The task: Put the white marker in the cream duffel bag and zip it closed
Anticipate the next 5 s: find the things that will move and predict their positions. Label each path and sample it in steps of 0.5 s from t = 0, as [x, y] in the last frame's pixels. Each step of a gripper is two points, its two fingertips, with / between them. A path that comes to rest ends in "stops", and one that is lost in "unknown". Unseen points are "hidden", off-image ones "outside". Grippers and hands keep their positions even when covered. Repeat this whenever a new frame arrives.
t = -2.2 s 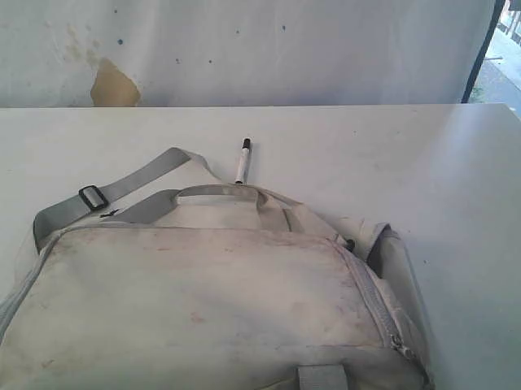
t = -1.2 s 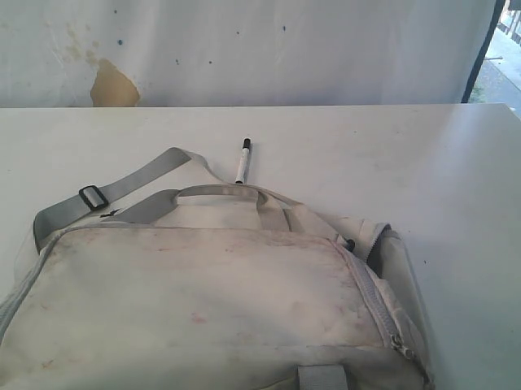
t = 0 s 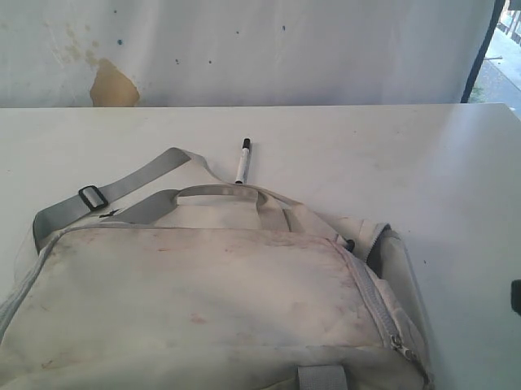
robot's left gripper: outside [4, 254]/[4, 254] [13, 258]/[13, 258] [14, 250]/[14, 250] [14, 250]/[14, 250] [59, 256]/[59, 256] [136, 248]/[152, 261] [275, 288]/[316, 338] [319, 310]/[352, 349] [340, 338]/[343, 342] [339, 350]/[342, 354]
robot's right gripper: [504, 303]/outside [426, 371]/[457, 342] outside/[432, 362] outside/[424, 377] outside [423, 349]/[424, 348] [399, 273]/[399, 272] [393, 261]/[393, 261] [387, 246]/[387, 246] [374, 228]/[375, 228] [366, 222]/[366, 222]

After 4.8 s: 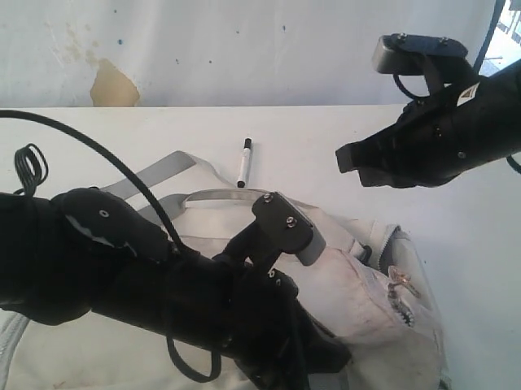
robot's left gripper: [348, 361]/[351, 365] [335, 349]/[338, 353] [335, 351]/[337, 355] [335, 351]/[337, 355] [338, 356]/[341, 360] [343, 369]/[346, 374] [342, 367]/[344, 371] [311, 307]/[366, 362] [227, 196]/[281, 213] [212, 205]/[260, 208] [224, 160]/[272, 162]
robot's right gripper: [363, 182]/[363, 182] [363, 253]/[390, 252] [371, 267]/[412, 273] [375, 277]/[397, 280] [356, 224]/[376, 226] [347, 167]/[365, 168] [333, 159]/[336, 159] [343, 198]/[379, 197] [374, 240]/[412, 234] [386, 279]/[428, 277] [366, 257]/[407, 258]

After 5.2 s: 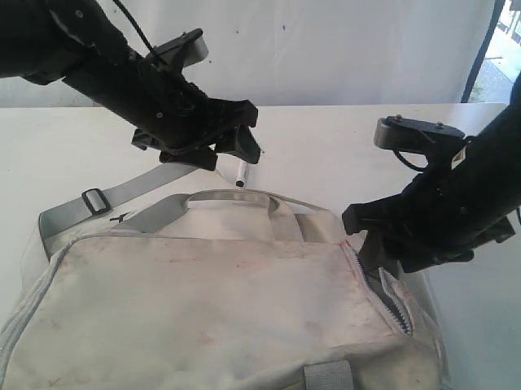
robot's left gripper: [217, 167]/[263, 159] [215, 180]/[258, 166] [226, 176]/[269, 157] [265, 181]/[303, 155] [272, 200]/[308, 178] [299, 212]/[331, 191] [308, 216]/[343, 208] [309, 239]/[347, 236] [335, 248]/[336, 248] [325, 237]/[325, 237] [283, 237]/[333, 232]
robot's right gripper: [360, 266]/[399, 267] [354, 281]/[383, 283] [369, 232]/[370, 232] [387, 257]/[388, 257] [354, 235]/[354, 233] [346, 252]/[346, 251] [347, 257]/[347, 256] stops

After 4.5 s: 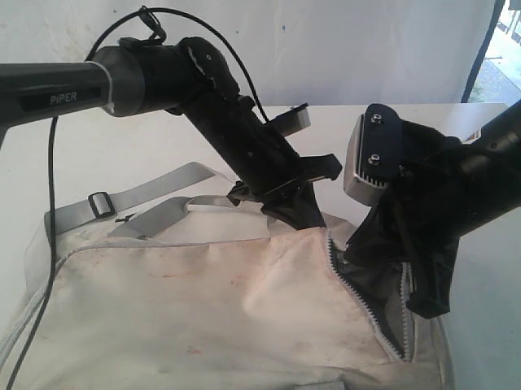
robot's left gripper: [325, 237]/[325, 237] [283, 237]/[333, 232] [272, 239]/[322, 236] [237, 224]/[285, 220] [215, 204]/[262, 193] [260, 236]/[305, 218] [292, 223]/[292, 222] [283, 132]/[283, 132] [246, 141]/[246, 141] stops
robot's right gripper: [349, 260]/[349, 259] [348, 260]/[349, 259] [348, 262]/[348, 260] [356, 288]/[370, 275] [348, 216]/[405, 220] [372, 230]/[430, 238] [372, 231]/[430, 236] [345, 211]/[398, 216] [273, 208]/[313, 213] [269, 219]/[299, 224] [278, 225]/[285, 227]

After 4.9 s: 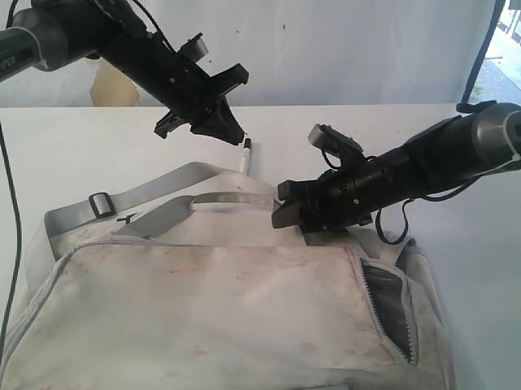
cream duffel bag: [225, 294] [226, 289] [228, 284] [233, 276] [236, 278] stops
robot's left gripper: [245, 141]/[245, 141] [244, 139]/[244, 139] [232, 135]/[232, 135] [247, 163]/[247, 163] [242, 203]/[242, 203] [250, 202]/[250, 202] [228, 202]/[243, 204] [180, 175]/[213, 184] [275, 151]/[315, 146] [297, 147]/[340, 153] [294, 148]/[334, 158]
robot's right gripper: [272, 226]/[292, 231] [273, 168]/[274, 168] [282, 114]/[282, 114] [280, 82]/[280, 82] [278, 90]/[278, 90] [271, 92]/[271, 92] [269, 95]/[269, 95] [275, 87]/[275, 87] [274, 93]/[274, 93] stops

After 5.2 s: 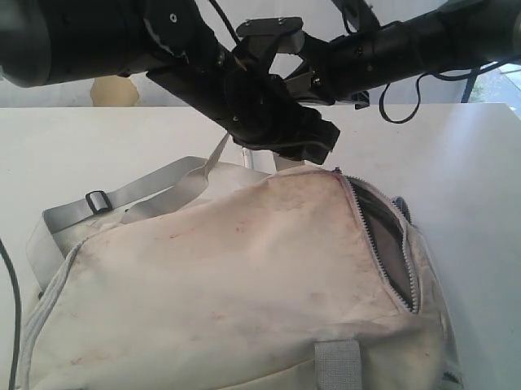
robot's left gripper: [292, 149]/[331, 160] [248, 133]/[295, 147] [239, 134]/[285, 142] [279, 167]/[325, 157] [304, 173]/[352, 157] [312, 187]/[365, 172] [330, 199]/[374, 188] [345, 198]/[351, 197] [341, 197]/[350, 196] [325, 205]/[369, 194] [327, 225]/[364, 215]
robot's right gripper: [276, 94]/[276, 94] [267, 102]/[286, 121] [356, 125]/[375, 140] [389, 184]/[403, 190] [383, 216]/[405, 224] [372, 215]/[395, 221] [372, 238]/[395, 238] [384, 236]/[408, 238] [384, 236]/[409, 238] [386, 238]/[410, 239] [389, 241]/[413, 242]

